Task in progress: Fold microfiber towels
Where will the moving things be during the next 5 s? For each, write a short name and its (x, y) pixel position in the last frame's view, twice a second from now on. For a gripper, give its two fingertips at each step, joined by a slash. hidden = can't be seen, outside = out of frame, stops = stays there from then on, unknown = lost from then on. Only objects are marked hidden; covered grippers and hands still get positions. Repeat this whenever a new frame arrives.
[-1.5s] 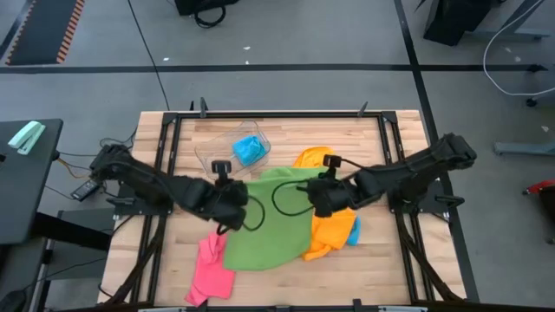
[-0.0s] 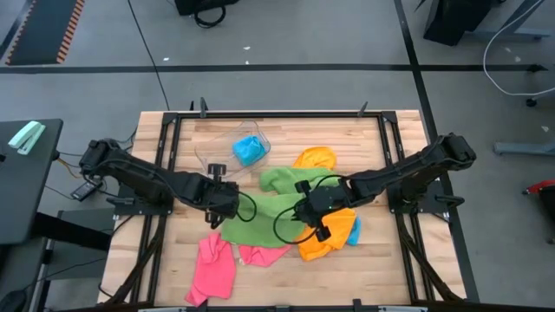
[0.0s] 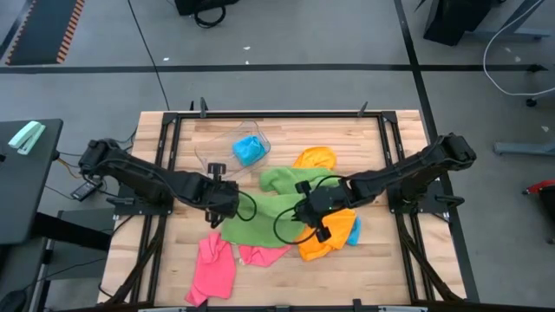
robot's left gripper: (227, 189)/(227, 190) (228, 204)/(228, 205) (227, 210)/(227, 211) (227, 212)/(227, 213) (225, 221)/(225, 221) (225, 225)/(225, 225) (226, 223)/(224, 230) (232, 218)/(231, 224) (233, 209)/(230, 215) (233, 206)/(228, 211) (234, 207)/(232, 210)
robot's right gripper: (292, 221)/(292, 220) (297, 229)/(296, 228) (296, 235)/(295, 233) (295, 240)/(295, 239) (293, 244)/(292, 243) (294, 244)/(293, 242) (295, 245)/(294, 241) (301, 244)/(298, 236) (304, 241)/(301, 232) (293, 240)/(289, 231) (289, 238)/(286, 229)

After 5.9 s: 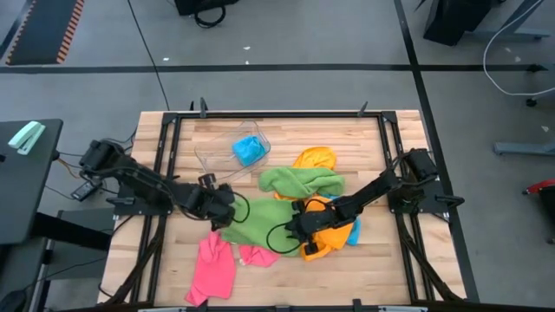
robot's left gripper: (224, 198)/(224, 199) (221, 194)/(221, 198) (228, 205)/(226, 211) (228, 197)/(224, 203) (230, 197)/(226, 202) (230, 198)/(227, 201) (230, 202)/(230, 203) (230, 195)/(230, 195) (225, 189)/(225, 189) (222, 192)/(223, 199) (233, 217)/(231, 226)

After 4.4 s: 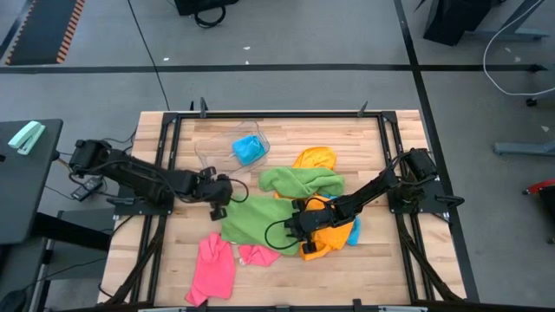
robot's left gripper: (225, 192)/(226, 197) (229, 207)/(228, 216) (232, 230)/(229, 238) (234, 223)/(229, 231) (231, 228)/(230, 228) (227, 241)/(227, 242) (221, 245)/(221, 246) (226, 234)/(225, 237) (227, 223)/(226, 227) (235, 231)/(234, 240) (232, 228)/(231, 239)

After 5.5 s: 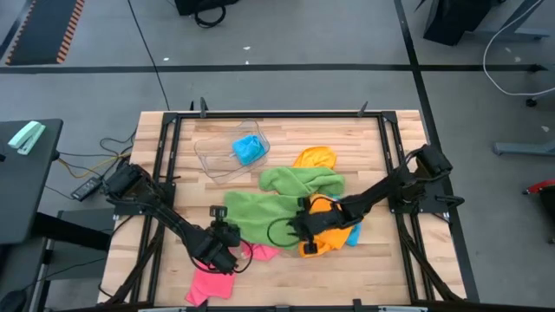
green microfiber towel: (262, 220) (263, 220) (263, 220) (263, 220) (263, 220) (263, 220) (263, 218) (263, 216) (265, 209) stops
robot's left gripper: (227, 226)/(227, 227) (233, 216)/(233, 217) (229, 224)/(229, 225) (231, 222)/(231, 223) (231, 222)/(231, 222) (231, 222)/(231, 223) (232, 216)/(232, 216) (224, 190)/(224, 191) (223, 170)/(223, 170) (231, 151)/(231, 151) (234, 161)/(234, 161)
robot's right gripper: (287, 233)/(286, 225) (283, 242)/(282, 233) (284, 240)/(283, 231) (284, 252)/(282, 243) (287, 251)/(285, 244) (289, 247)/(289, 246) (290, 233)/(289, 233) (290, 195)/(290, 195) (292, 172)/(292, 172) (299, 153)/(299, 153) (299, 163)/(299, 163)

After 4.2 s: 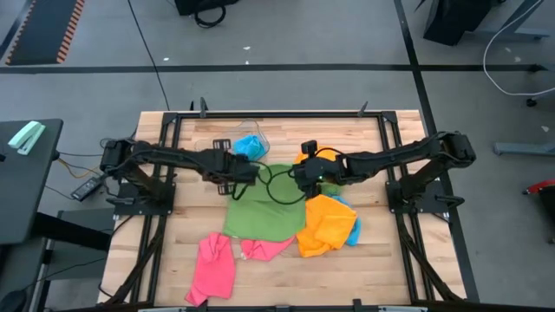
robot's left gripper: (228, 162)/(228, 163) (232, 150)/(232, 152) (232, 168)/(232, 169) (231, 194)/(231, 195) (225, 198)/(225, 199) (224, 202)/(224, 203) (226, 205)/(226, 206) (226, 210)/(226, 211) (226, 220)/(226, 222) (227, 231)/(227, 233) (226, 235)/(226, 238)
robot's right gripper: (294, 165)/(294, 165) (300, 152)/(300, 152) (297, 177)/(297, 177) (300, 208)/(300, 208) (297, 222)/(297, 222) (296, 228)/(296, 228) (295, 232)/(295, 232) (293, 236)/(293, 236) (295, 239)/(293, 232) (296, 231)/(294, 223) (297, 232)/(295, 224)

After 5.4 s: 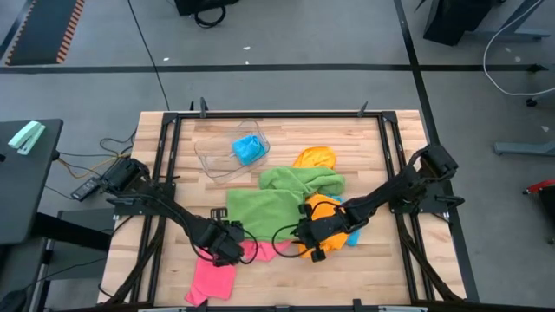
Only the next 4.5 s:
robot's left gripper: (228, 232)/(228, 241) (241, 223)/(242, 232) (243, 220)/(243, 225) (245, 225)/(245, 227) (244, 224)/(245, 226) (244, 230)/(244, 231) (243, 236)/(243, 239) (245, 238)/(244, 245) (245, 247)/(244, 256) (241, 248)/(239, 256)
robot's right gripper: (292, 242)/(290, 234) (287, 243)/(286, 236) (282, 240)/(281, 232) (289, 245)/(288, 238) (301, 250)/(299, 243) (288, 240)/(287, 232) (301, 238)/(300, 230) (306, 232)/(305, 224) (307, 223)/(307, 215) (307, 223)/(306, 215)

